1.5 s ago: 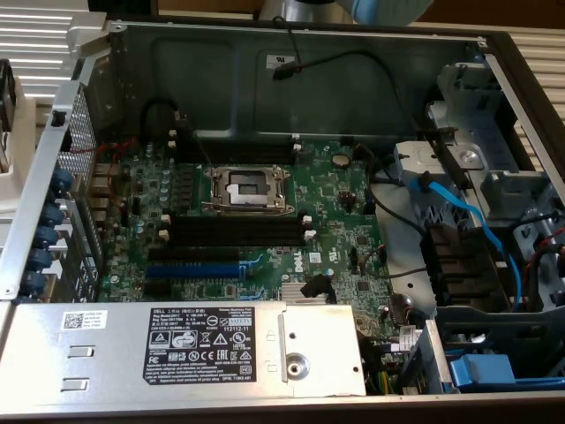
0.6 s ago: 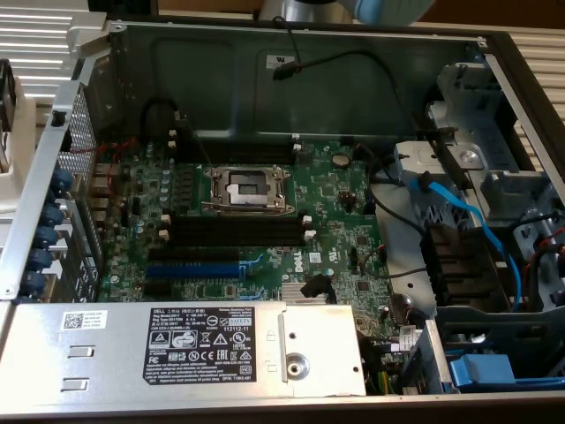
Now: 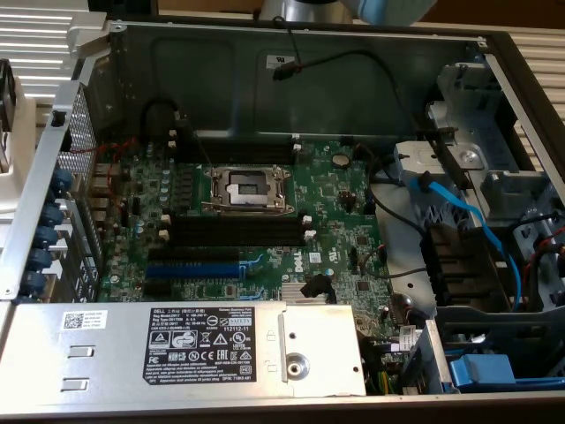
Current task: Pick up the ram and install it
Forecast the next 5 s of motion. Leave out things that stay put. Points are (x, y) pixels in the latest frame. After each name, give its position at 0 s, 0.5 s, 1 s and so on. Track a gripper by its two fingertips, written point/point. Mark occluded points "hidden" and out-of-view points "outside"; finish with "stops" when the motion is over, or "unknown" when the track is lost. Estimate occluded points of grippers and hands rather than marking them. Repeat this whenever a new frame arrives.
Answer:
green RAM stick: hidden hidden hidden hidden (12, 1) (28, 1) (47, 0) (68, 0) (88, 0) (108, 0) (128, 0)

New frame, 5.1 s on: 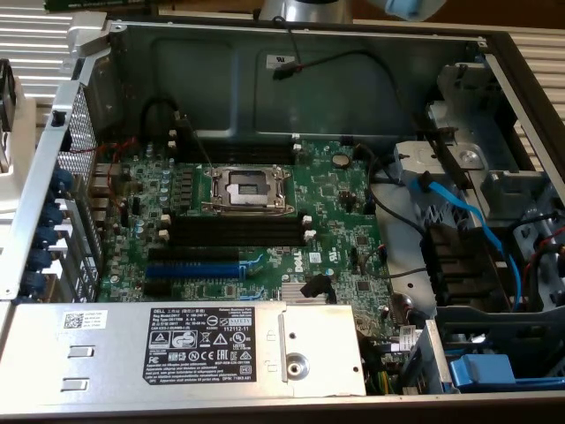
green RAM stick: (132, 0) (160, 0) (181, 0) (196, 2) (206, 6) (213, 11) (217, 17) (223, 24) (230, 33) (234, 42) (239, 50)
black robot gripper: outside outside outside outside outside (213, 7)/(213, 2) (217, 13)/(217, 8) (223, 21)/(223, 15) (229, 29)/(229, 24) (233, 38)/(233, 32) (238, 47)/(238, 41)

